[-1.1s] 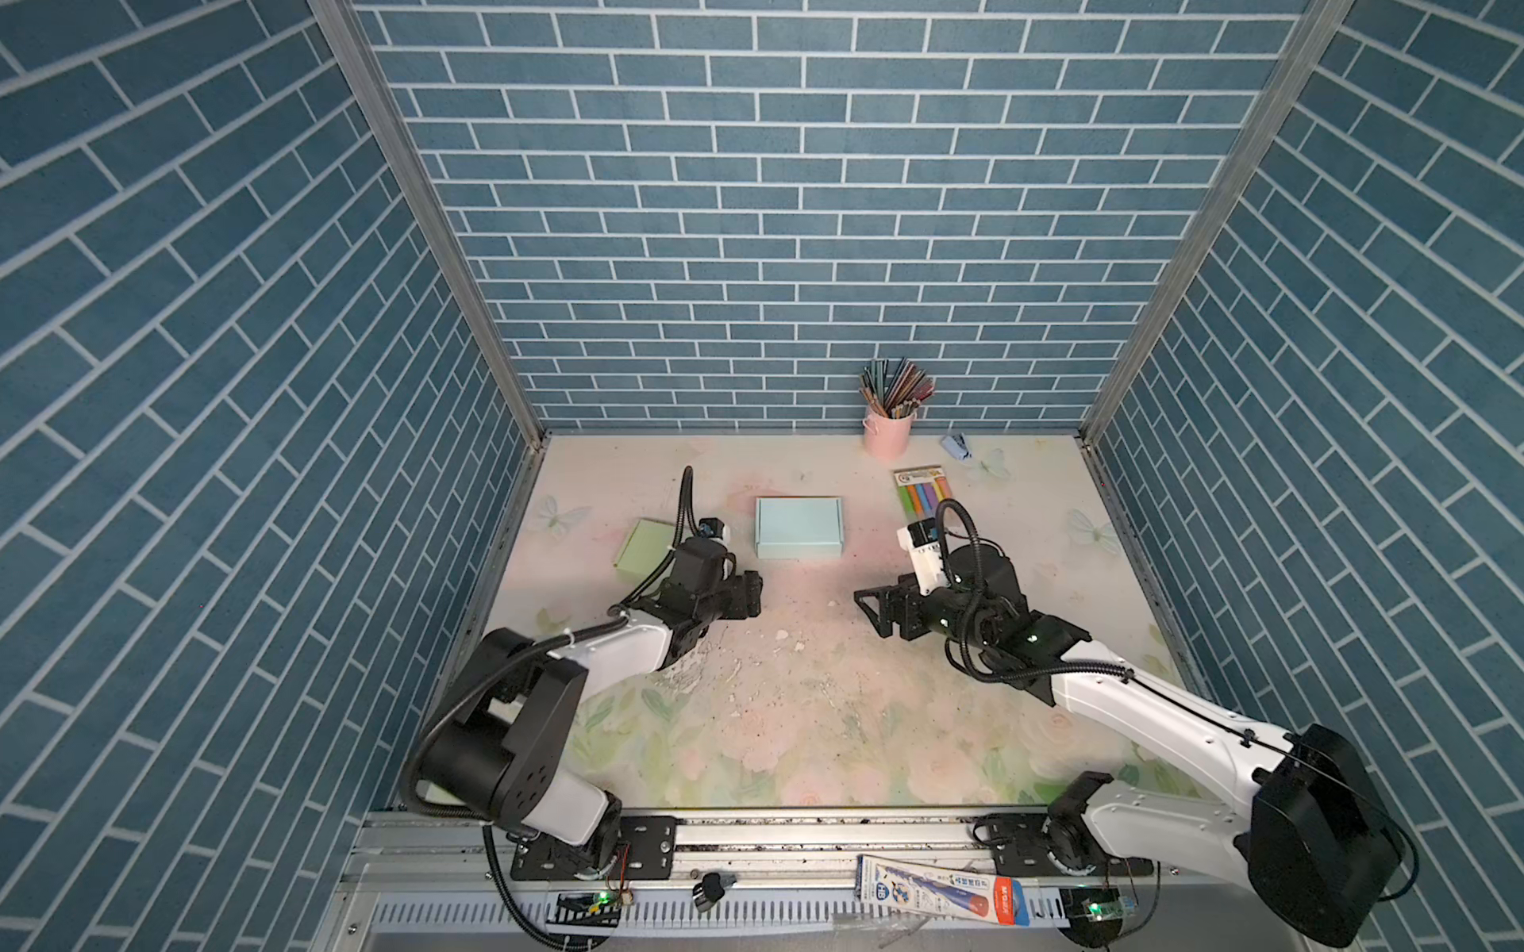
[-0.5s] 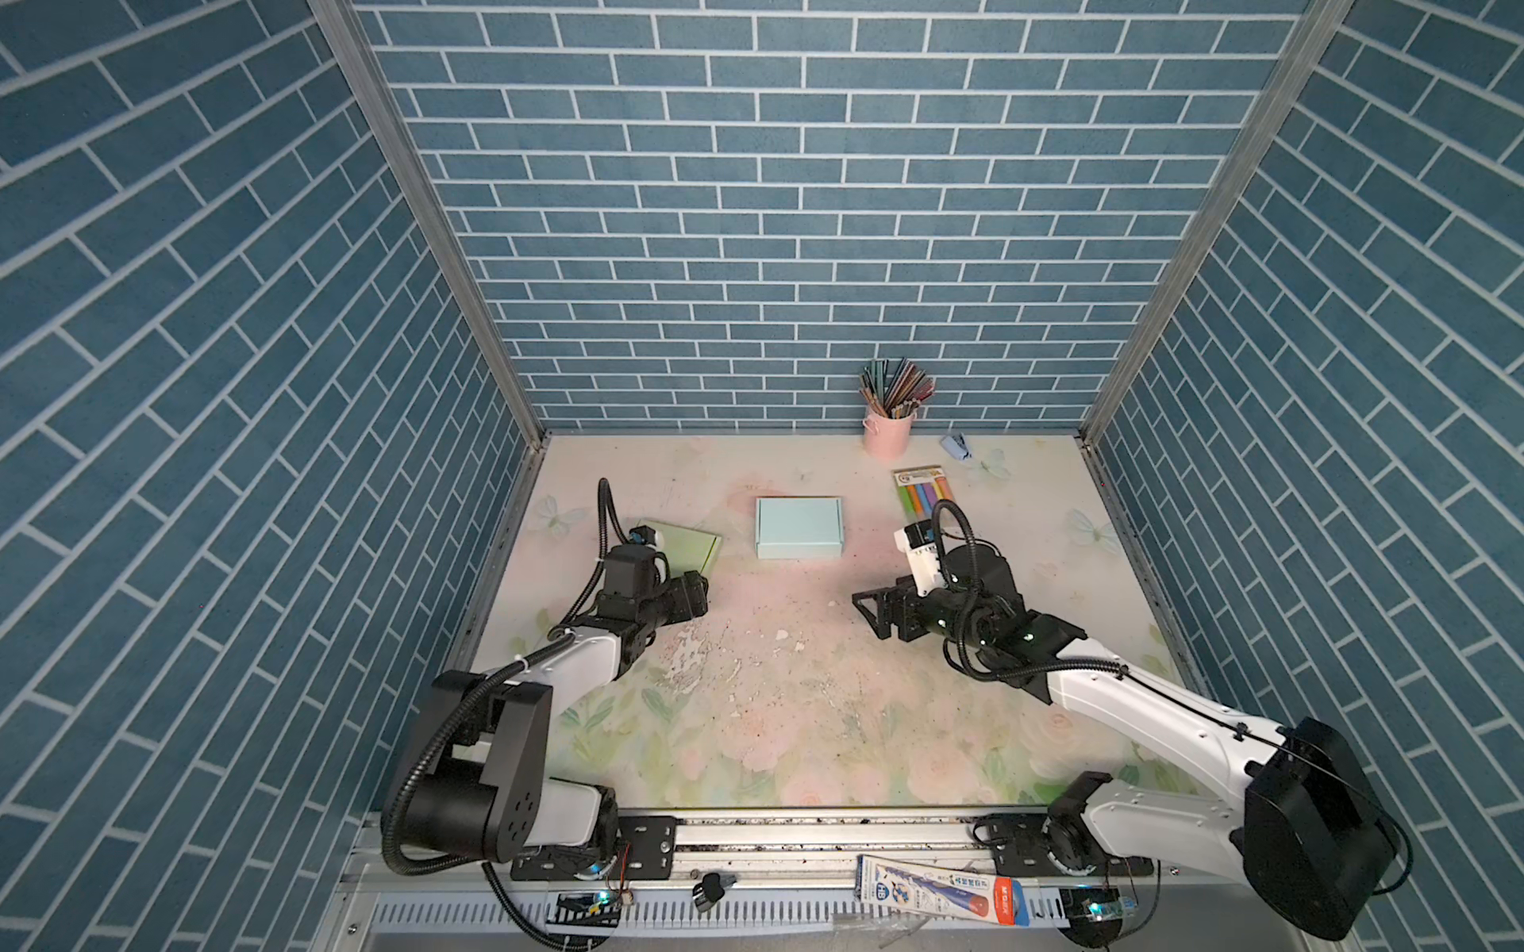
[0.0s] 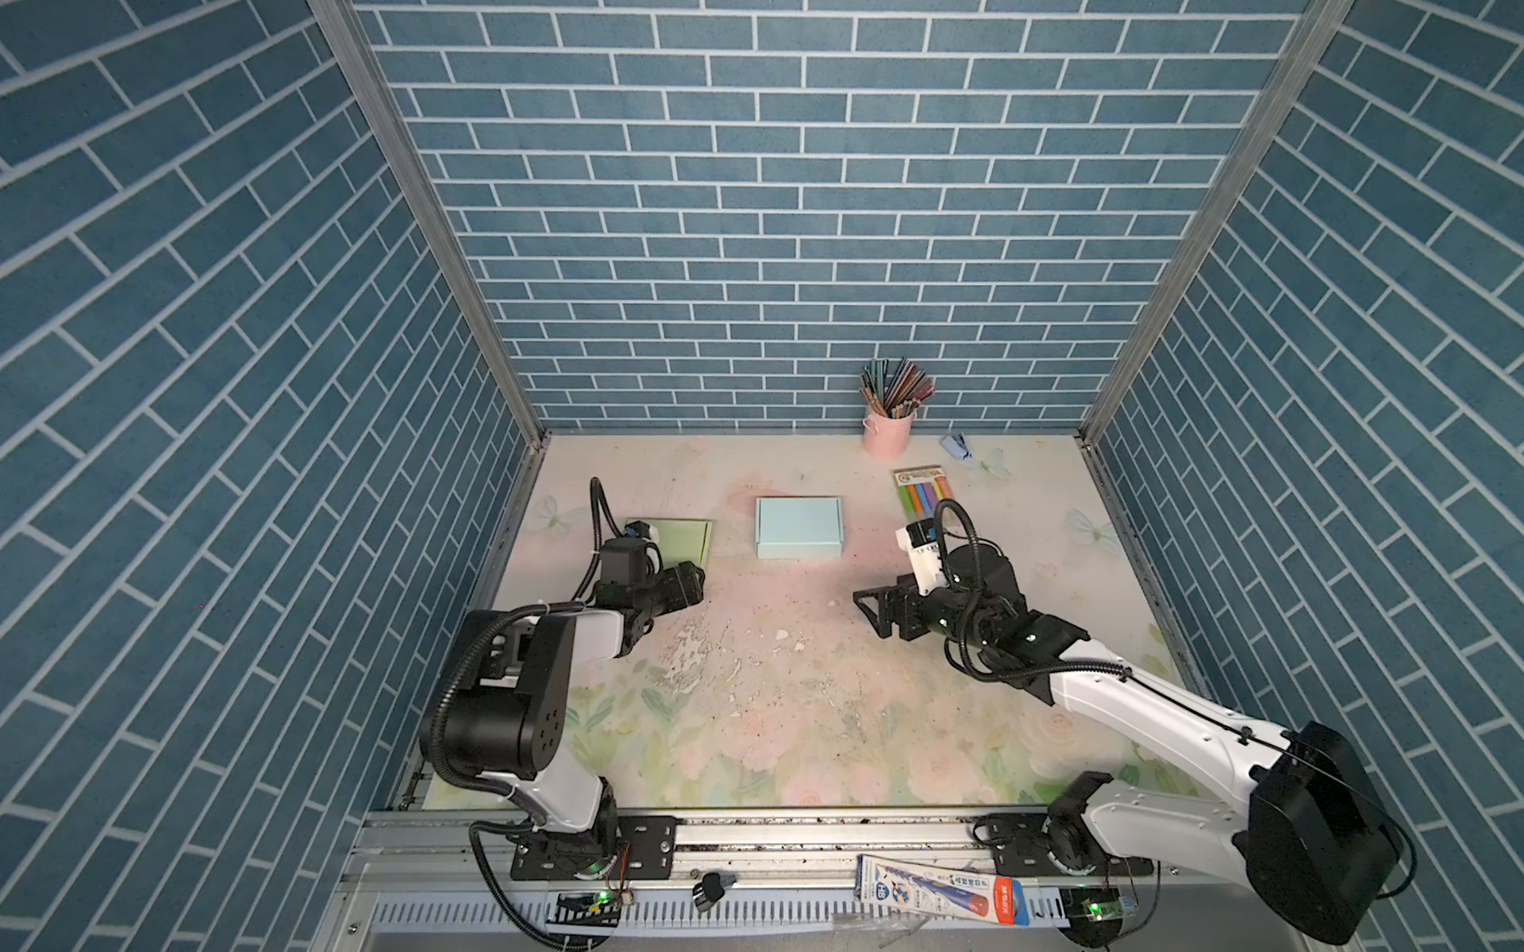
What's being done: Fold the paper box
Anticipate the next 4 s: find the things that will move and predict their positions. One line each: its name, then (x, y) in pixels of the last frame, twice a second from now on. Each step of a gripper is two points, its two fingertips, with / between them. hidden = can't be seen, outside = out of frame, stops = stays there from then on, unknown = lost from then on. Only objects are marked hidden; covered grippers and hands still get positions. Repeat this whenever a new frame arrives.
robot's left gripper: (664, 586)/(702, 574) (664, 574)/(702, 562) (656, 578)/(699, 566) (622, 581)/(675, 568) (555, 609)/(608, 584) (567, 602)/(622, 586) (576, 573)/(631, 562) (583, 568)/(636, 559) (584, 562)/(637, 554)
robot's right gripper: (857, 595)/(898, 580) (856, 594)/(898, 580) (867, 591)/(911, 577) (957, 576)/(1010, 579) (1024, 572)/(1082, 589) (1018, 588)/(1081, 600) (1021, 571)/(1082, 584) (1025, 567)/(1087, 580) (1027, 558)/(1088, 570)

